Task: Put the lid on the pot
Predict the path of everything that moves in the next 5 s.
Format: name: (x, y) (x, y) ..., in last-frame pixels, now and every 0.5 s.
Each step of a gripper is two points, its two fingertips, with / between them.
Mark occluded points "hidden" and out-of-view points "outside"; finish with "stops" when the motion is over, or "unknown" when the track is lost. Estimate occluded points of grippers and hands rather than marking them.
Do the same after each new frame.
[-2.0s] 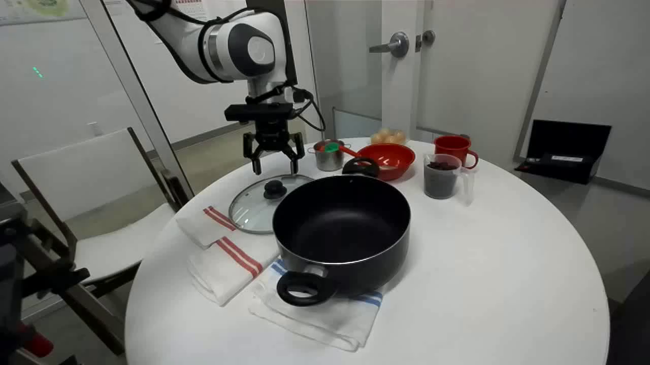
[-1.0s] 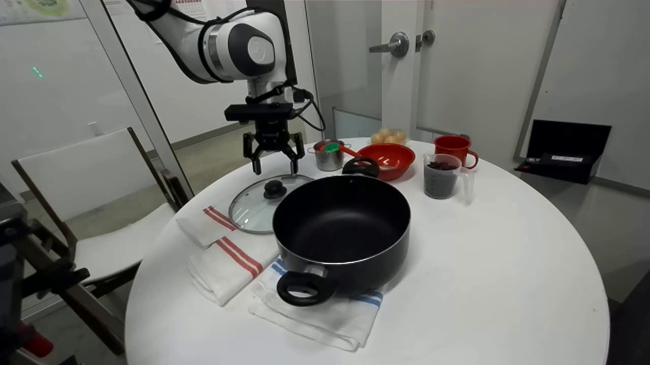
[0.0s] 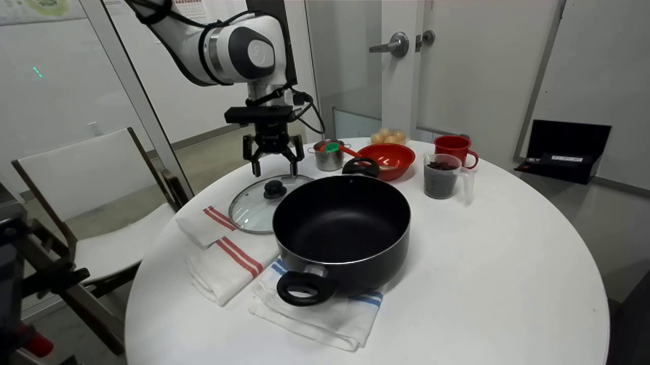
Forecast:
glass lid with black knob: (274, 204) (274, 204) (274, 204) (273, 203) (271, 199) (264, 189) (269, 181) (275, 176) (281, 171) (287, 167) (303, 178)
gripper: (293, 178)/(260, 177) (291, 186)/(259, 185) (288, 189)/(258, 188) (283, 190)/(266, 189) (279, 188)/(263, 187) (270, 176)/(253, 176) (275, 168)/(258, 167) (274, 154)/(256, 154) (276, 141)/(258, 141) (294, 148)/(275, 144) (309, 159)/(291, 152)

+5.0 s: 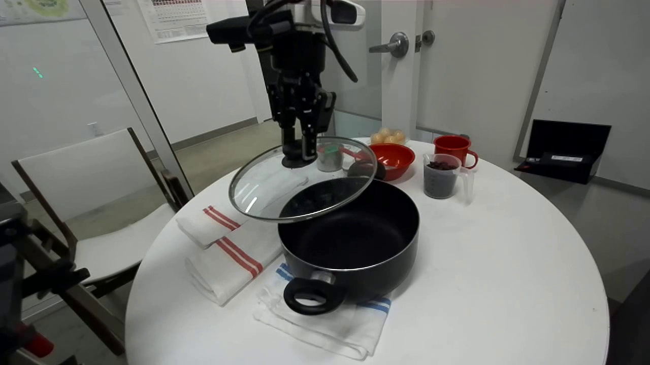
glass lid with black knob: (303, 178) (316, 195) (336, 206) (348, 209) (348, 208) (342, 210) (337, 212) (333, 214) (333, 215) (335, 214) (344, 218)
gripper: (309, 159)/(291, 152) (321, 175)/(304, 165) (340, 190)/(323, 179) (352, 192)/(335, 181) (352, 192)/(335, 180) (346, 193)/(329, 181) (341, 195)/(325, 182) (338, 198)/(323, 185) (338, 198)/(323, 185) (339, 197)/(324, 184) (355, 206)/(340, 193)

